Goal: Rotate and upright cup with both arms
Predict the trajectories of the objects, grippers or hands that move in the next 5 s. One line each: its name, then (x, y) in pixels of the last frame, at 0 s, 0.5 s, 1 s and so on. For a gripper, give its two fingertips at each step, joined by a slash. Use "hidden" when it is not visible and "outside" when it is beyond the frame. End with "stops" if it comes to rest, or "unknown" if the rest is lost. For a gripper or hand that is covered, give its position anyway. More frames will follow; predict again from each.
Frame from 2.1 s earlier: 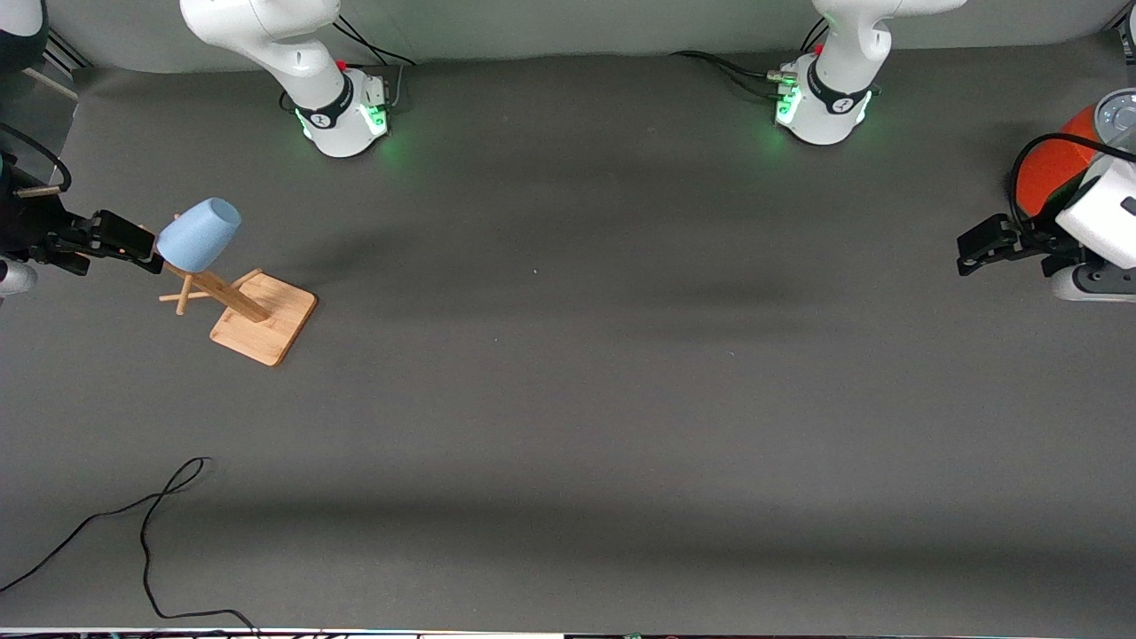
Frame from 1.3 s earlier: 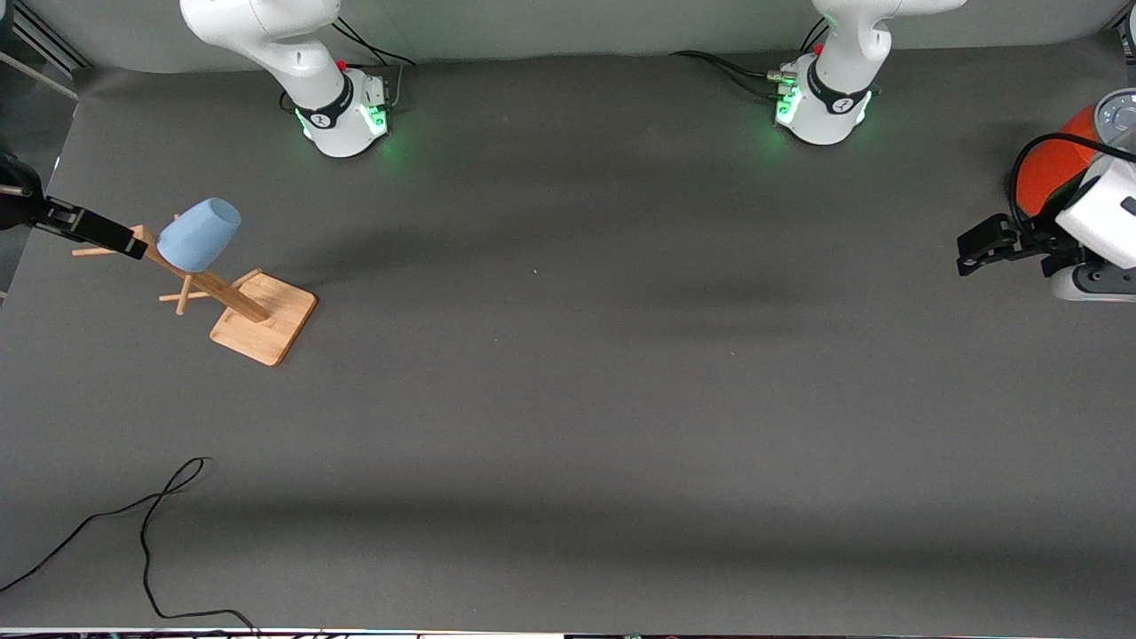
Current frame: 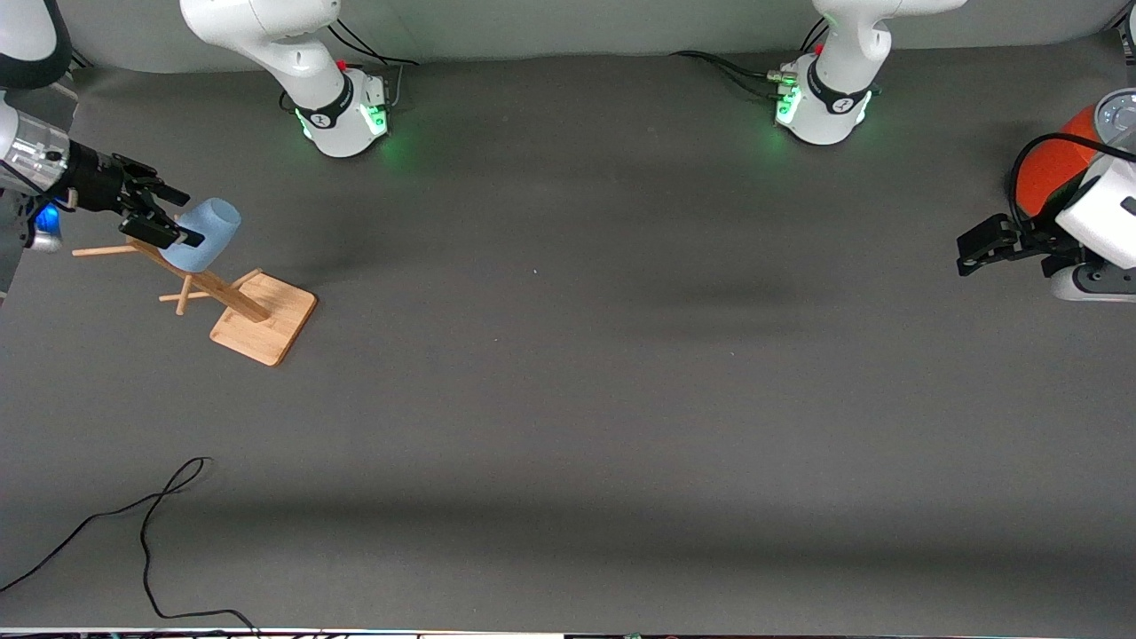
light blue cup: (199, 234) (203, 230) (203, 227) (196, 224) (248, 210) (381, 224) (499, 256) (567, 277) (584, 282) stops
robot's left gripper: (964, 268)/(1043, 270) (964, 268)/(1043, 270) (964, 268)/(1043, 270) (964, 268)/(1043, 270) (965, 268)/(1043, 270) (964, 268)/(1043, 270) (965, 268)/(1043, 270) (964, 269)/(1043, 270) (964, 269)/(1043, 270) (957, 268)/(1036, 269) (899, 262)/(974, 257)
robot's right gripper: (188, 203)/(201, 241) (199, 211)/(211, 248) (202, 215)/(212, 246) (195, 212)/(203, 245) (252, 195)/(258, 232) (390, 209)/(396, 248) (506, 244)/(514, 283) (569, 260)/(576, 296) (578, 262)/(586, 300) (582, 255)/(592, 297) (515, 240)/(539, 285)

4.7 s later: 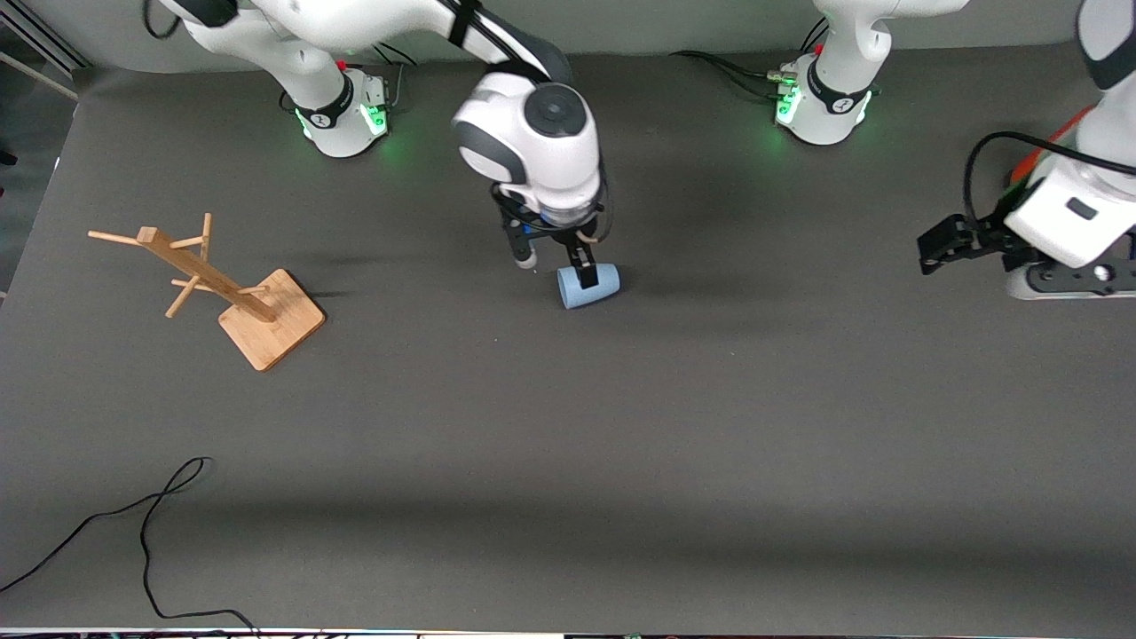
robot's left gripper: (928, 267)/(1004, 264) (864, 256)/(938, 249) (718, 244)/(784, 225) (586, 259)/(639, 234) (555, 261)/(599, 240) (556, 276)/(594, 257) (561, 281)/(599, 263) (569, 281)/(605, 263) (585, 278)/(598, 270) (598, 286)/(602, 284) (603, 287)/(606, 285)
robot's right gripper: (569, 240)/(584, 284) (435, 250)/(467, 294) (233, 253)/(281, 278) (134, 248)/(195, 256) (107, 253)/(168, 257) (110, 254)/(172, 257) (110, 254)/(172, 257) (111, 254)/(172, 257) (108, 254)/(170, 258) (103, 254)/(167, 258) (97, 254)/(163, 258)

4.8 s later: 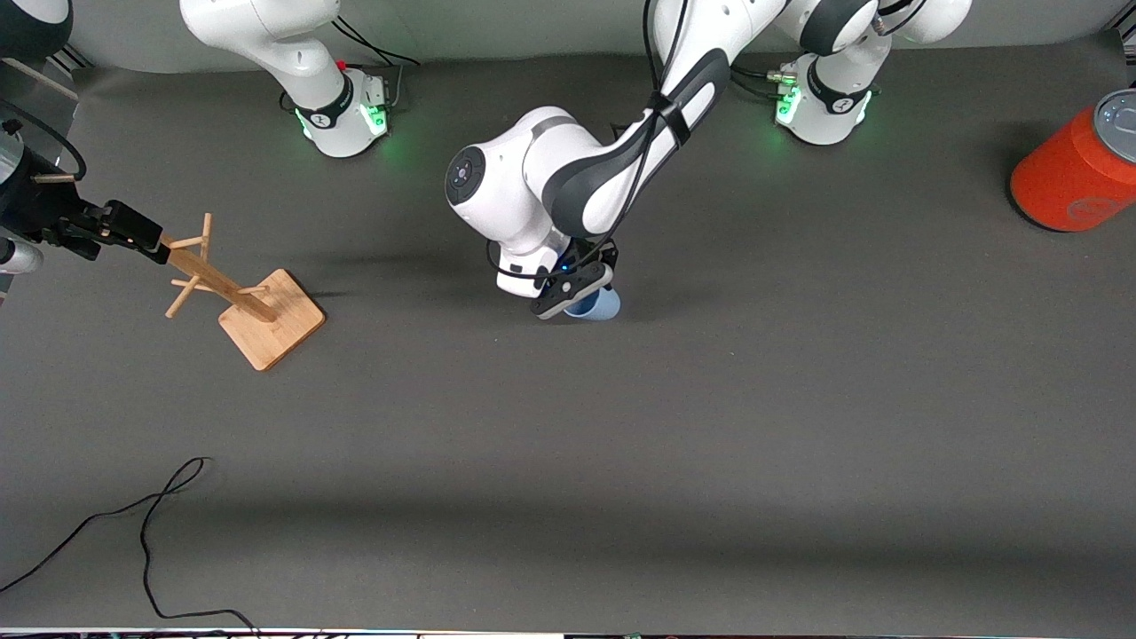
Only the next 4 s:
robot's left gripper: (604, 287)/(606, 286) (606, 282)/(609, 281) (624, 282)/(628, 282) (625, 296)/(628, 295) (619, 297)/(632, 296) (609, 277)/(660, 272) (733, 247)/(797, 241) (864, 275)/(929, 272) (948, 251)/(1022, 251)

